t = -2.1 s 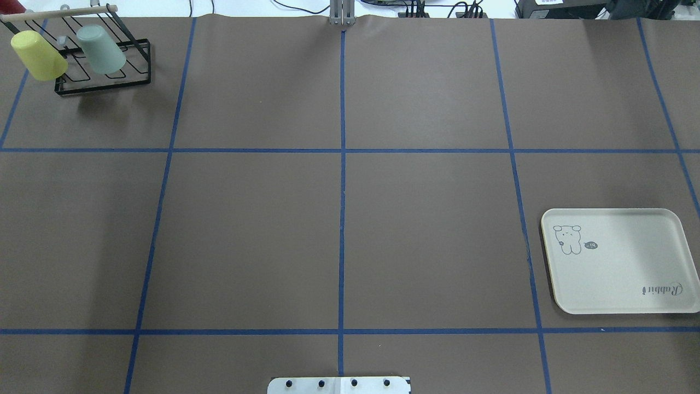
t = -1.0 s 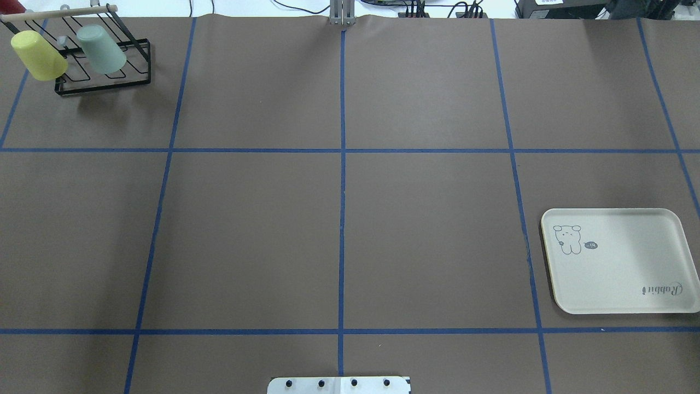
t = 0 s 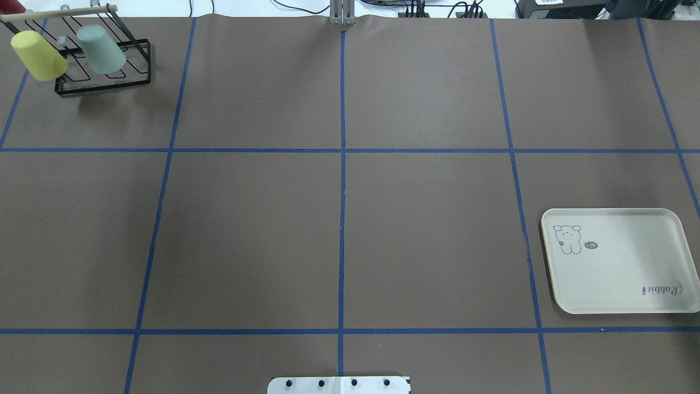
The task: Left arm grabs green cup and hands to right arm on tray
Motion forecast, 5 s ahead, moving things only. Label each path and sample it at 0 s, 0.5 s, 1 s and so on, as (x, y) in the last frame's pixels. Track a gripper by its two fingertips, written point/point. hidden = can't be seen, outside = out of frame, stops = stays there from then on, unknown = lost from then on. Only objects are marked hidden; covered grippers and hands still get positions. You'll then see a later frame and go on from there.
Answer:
pale green cup: (101, 49) (101, 49) (101, 49) (101, 49) (101, 49) (101, 49) (102, 49) (105, 49) (100, 37) (93, 26) (82, 13)
robot's left gripper: outside (24, 29)/(61, 41) (48, 10)/(88, 21) (65, 16)/(105, 28) (71, 27)/(109, 39) (74, 31)/(112, 42) (81, 33)/(115, 44) (88, 38)/(114, 46) (85, 30)/(111, 38) (69, 6)/(96, 12) outside

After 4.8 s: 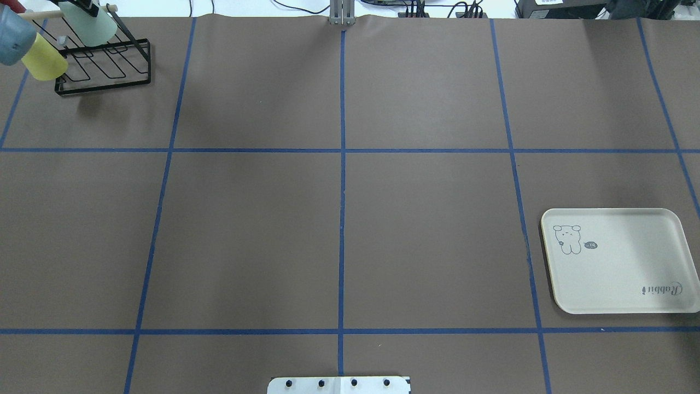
pale green cup: (89, 21) (81, 4) (114, 5) (168, 16) (223, 27) (268, 43) (296, 57) (309, 67) (322, 82) (331, 92) (337, 108)
robot's left gripper: outside outside outside (163, 5)/outside (209, 31)/outside (245, 53)/(266, 15) (273, 69)/(294, 27) (288, 87)/(309, 41) (296, 97)/(317, 50) (310, 111)/(332, 66) (312, 122)/(334, 78)
robot's right gripper: outside outside outside outside (698, 96)/outside (670, 84)/(674, 102) (620, 92)/(617, 112) (568, 98)/(553, 122) (504, 124)/(476, 150) (426, 136)/(397, 164) (401, 132)/(375, 160)

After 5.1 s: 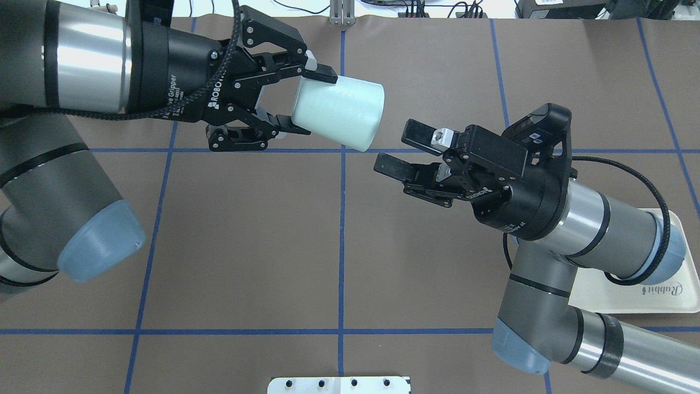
pale green cup: (338, 111) (328, 119) (321, 132) (323, 141) (326, 140) (329, 132) (333, 123) (345, 108) (378, 76) (485, 42) (583, 46)
robot's left gripper: (310, 124)/(331, 80) (292, 142)/(313, 100) (294, 147)/(316, 105) (296, 150)/(318, 108) (298, 151)/(320, 109) (299, 152)/(322, 109) (295, 157)/(328, 95) (275, 162)/(308, 104) (244, 154)/(274, 105) (181, 124)/(211, 91) (73, 104)/(112, 94)
robot's right gripper: (401, 130)/(376, 159) (405, 117)/(379, 147) (392, 109)/(370, 141) (369, 98)/(352, 132) (361, 95)/(349, 123) (352, 96)/(347, 110) (347, 100)/(347, 102) (361, 92)/(361, 93) (386, 54)/(386, 55) (481, 11)/(482, 13) (591, 14)/(591, 15)

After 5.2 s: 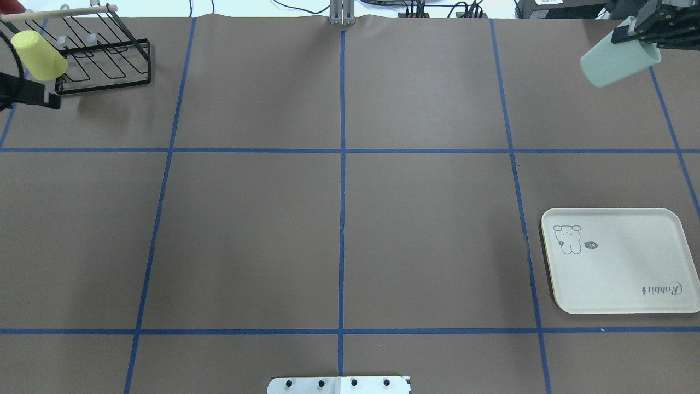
pale green cup: (619, 55) (655, 108) (663, 159) (678, 193) (634, 224) (620, 234) stops
robot's left gripper: (12, 101)/(56, 103) outside outside outside outside outside outside outside outside outside outside
robot's right gripper: (613, 36)/(614, 37) (643, 97)/(644, 97) (654, 166)/(656, 166) (661, 200)/(663, 200) (619, 220)/(620, 220) (607, 228)/(609, 228) (593, 224)/(625, 223) (620, 190)/(665, 184) (677, 158)/outside outside outside

